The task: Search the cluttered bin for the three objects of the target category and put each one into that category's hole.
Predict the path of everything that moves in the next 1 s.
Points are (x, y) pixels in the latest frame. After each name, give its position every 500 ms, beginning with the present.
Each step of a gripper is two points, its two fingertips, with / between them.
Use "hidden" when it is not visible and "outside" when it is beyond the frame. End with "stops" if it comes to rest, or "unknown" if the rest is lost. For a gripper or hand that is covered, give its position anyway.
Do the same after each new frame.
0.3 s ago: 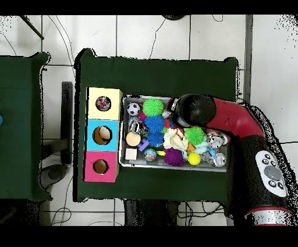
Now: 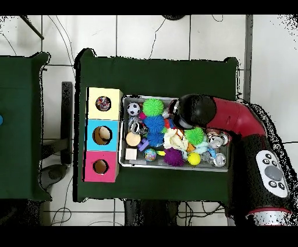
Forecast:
gripper: (181, 110)/(181, 110) (186, 114)/(186, 114) (195, 109)/(195, 109)

